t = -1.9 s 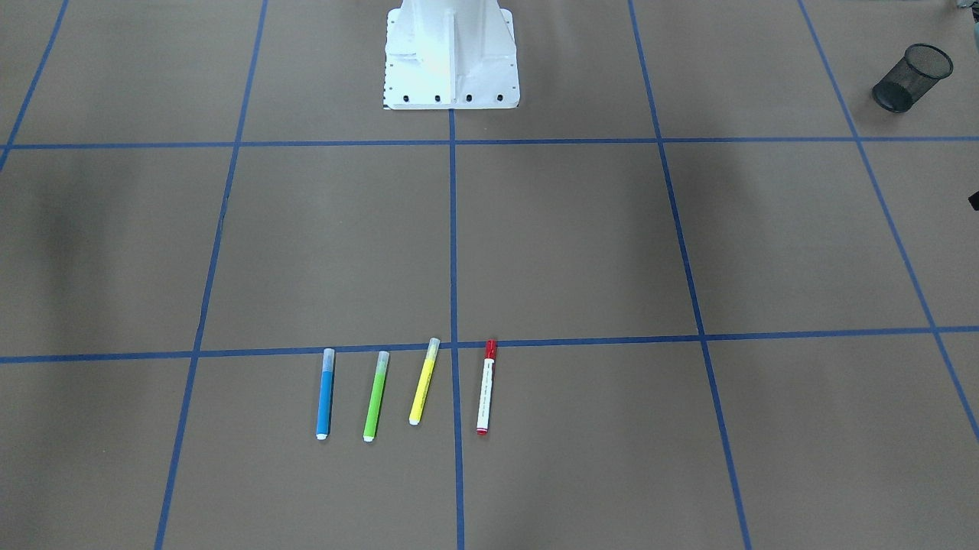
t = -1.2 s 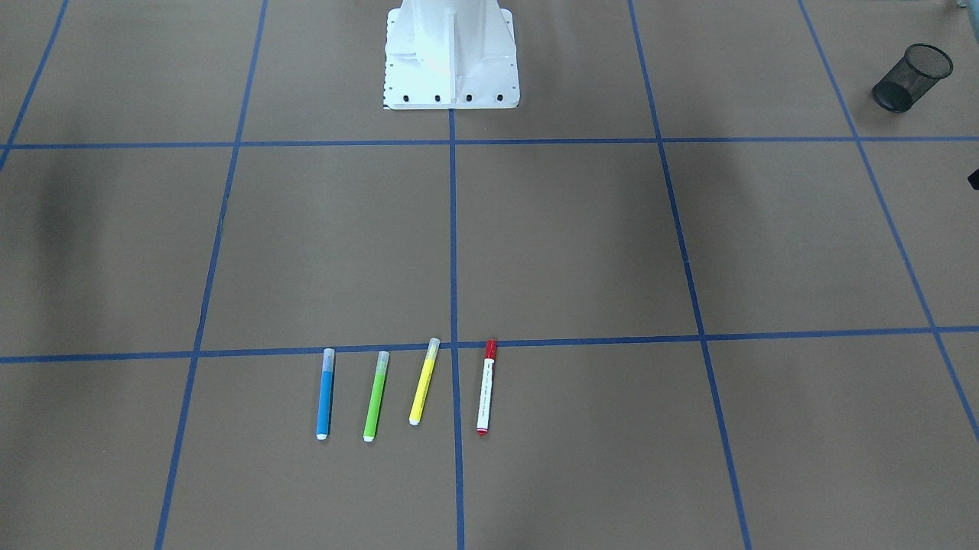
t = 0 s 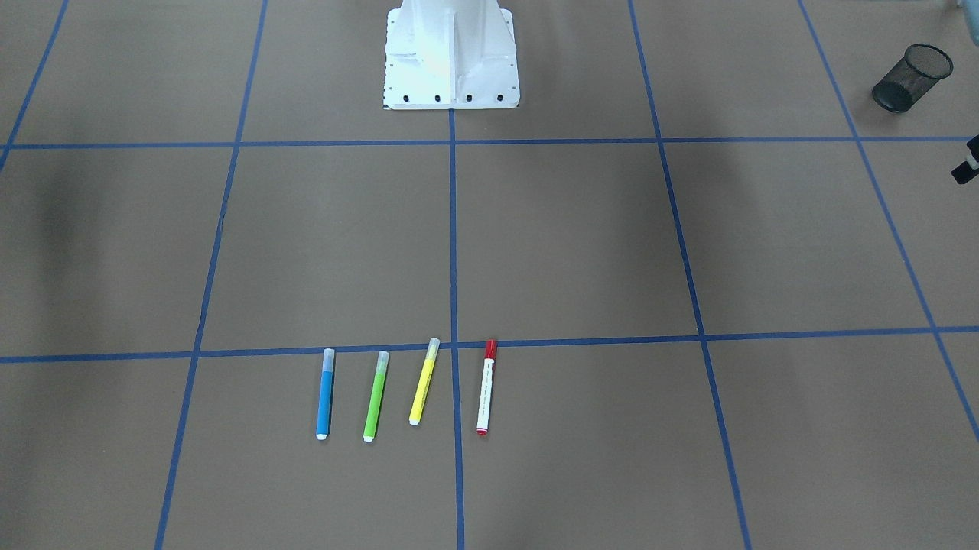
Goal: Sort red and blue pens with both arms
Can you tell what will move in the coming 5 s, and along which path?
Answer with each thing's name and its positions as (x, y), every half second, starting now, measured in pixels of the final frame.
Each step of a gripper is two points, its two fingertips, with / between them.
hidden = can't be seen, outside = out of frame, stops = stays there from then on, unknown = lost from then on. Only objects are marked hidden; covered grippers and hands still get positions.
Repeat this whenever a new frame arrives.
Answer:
robot's left gripper: outside/(957, 180) outside/(955, 179) outside/(927, 178) (871, 213)/(814, 204) (730, 284)/(668, 274) (607, 353)/(549, 342) (552, 367)/(501, 355) (529, 369)/(485, 358) (516, 365)/(478, 355) (507, 361)/(475, 353) (499, 356)/(479, 351)
robot's right gripper: outside outside outside outside outside (7, 268)/outside (19, 267)/outside (38, 266)/outside (43, 267)/outside stops

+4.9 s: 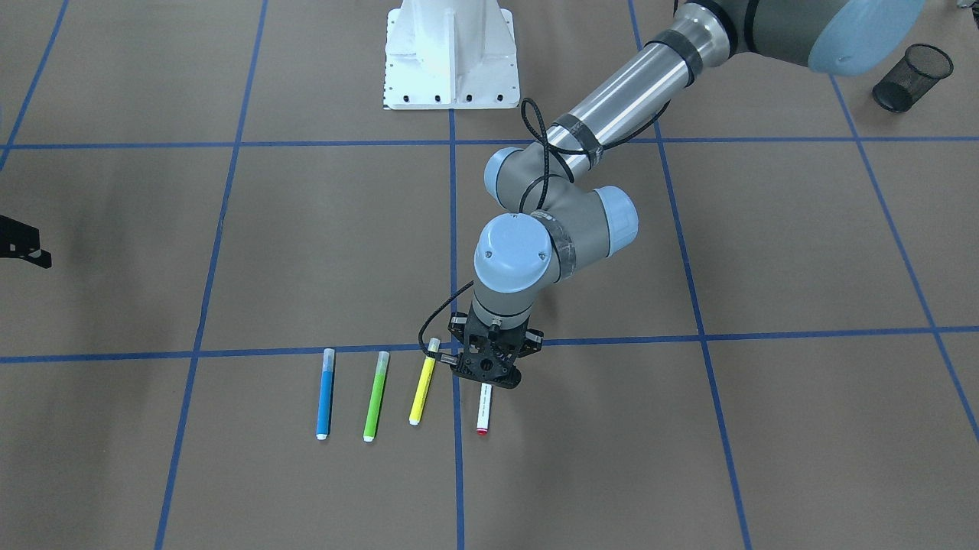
red and white pen: (486, 387) (485, 396) (558, 390) (695, 352) (846, 306) (914, 257) (971, 206) hidden hidden hidden hidden
robot's left gripper: (500, 357)/(479, 351) (493, 359)/(482, 357) (550, 351)/(539, 349) (683, 315)/(672, 314) (832, 274)/(822, 273) (918, 233)/(908, 233) (961, 186)/(952, 186) outside outside outside outside/(977, 99)
robot's right gripper: (47, 267)/outside (53, 271)/outside (131, 282)/(68, 300) (208, 288)/(145, 304) (274, 314)/(214, 323) (328, 344)/(269, 349) (350, 359)/(297, 361) (351, 364)/(303, 366) (352, 362)/(310, 363) (346, 363)/(319, 363) (337, 366)/(327, 367)

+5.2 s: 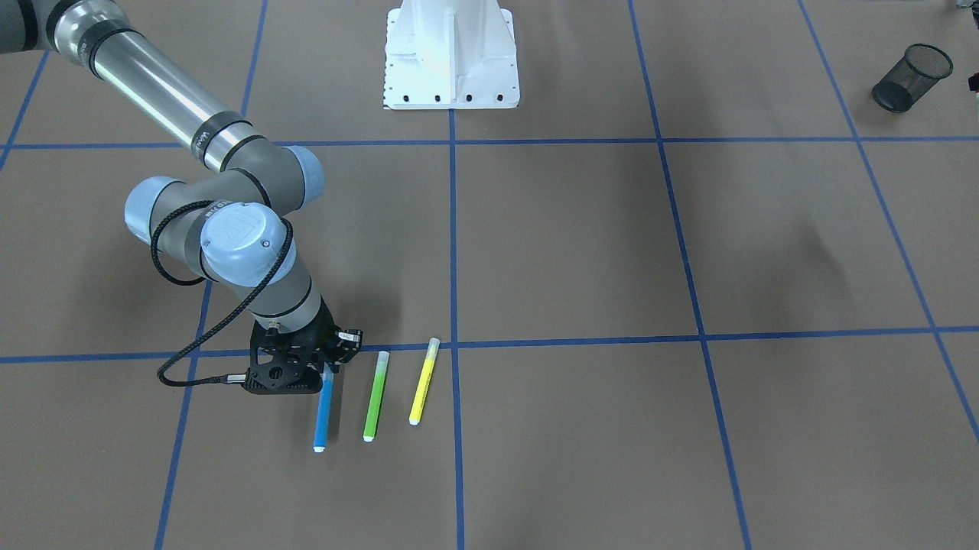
red and white pen: hidden hidden hidden hidden (951, 20) (949, 25) (945, 30) (929, 51) (913, 70) stops
blue pen: (324, 405) (318, 395) (309, 383) (275, 362) (241, 340) (174, 308) (103, 275) hidden hidden hidden hidden
robot's left gripper: outside/(971, 87) outside outside/(976, 25) outside outside outside outside/(942, 1) (946, 4)/(936, 8) (977, 38)/(949, 48) outside outside
robot's right gripper: (335, 371)/(325, 372) (334, 367)/(323, 368) (325, 346)/(314, 347) (314, 324)/(303, 325) (264, 298)/(253, 298) (180, 264)/(170, 264) (128, 232)/(119, 232) (62, 214)/(53, 214) (3, 205)/outside outside outside

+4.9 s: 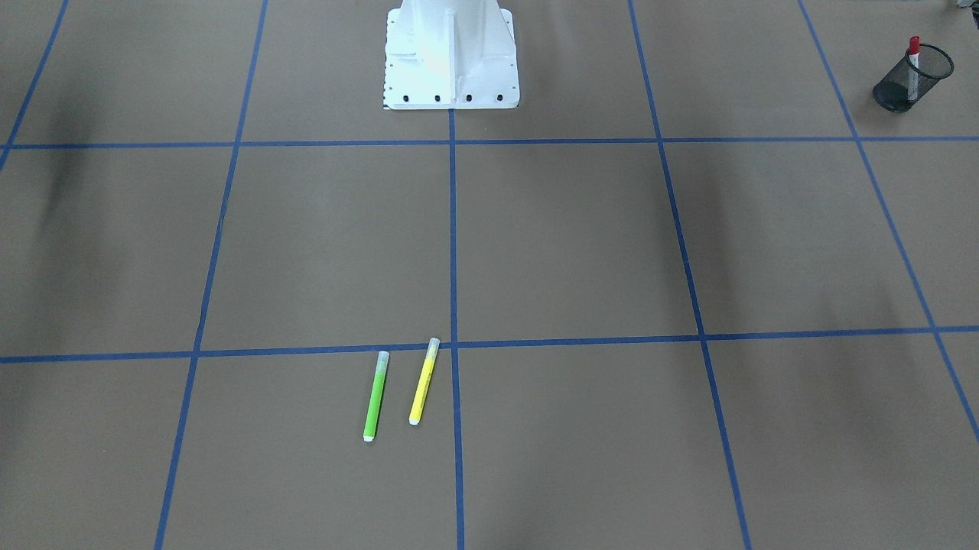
robot's left gripper: outside outside outside outside/(968, 243) outside/(956, 232) outside/(947, 228) outside/(945, 229) outside/(944, 226) stops

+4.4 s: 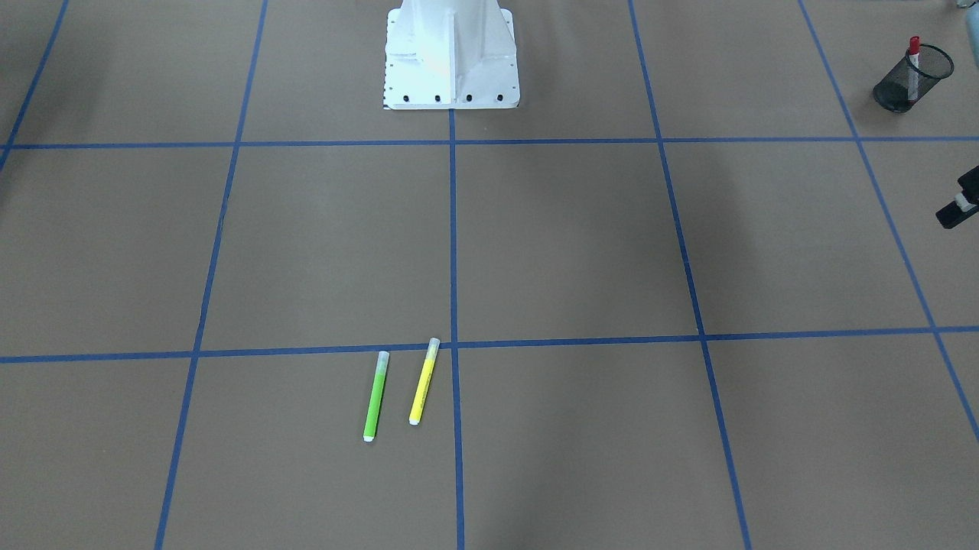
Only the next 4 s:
robot's left gripper: outside/(942, 223) outside/(941, 223) outside/(946, 219) outside/(971, 216) outside/(967, 202) stops

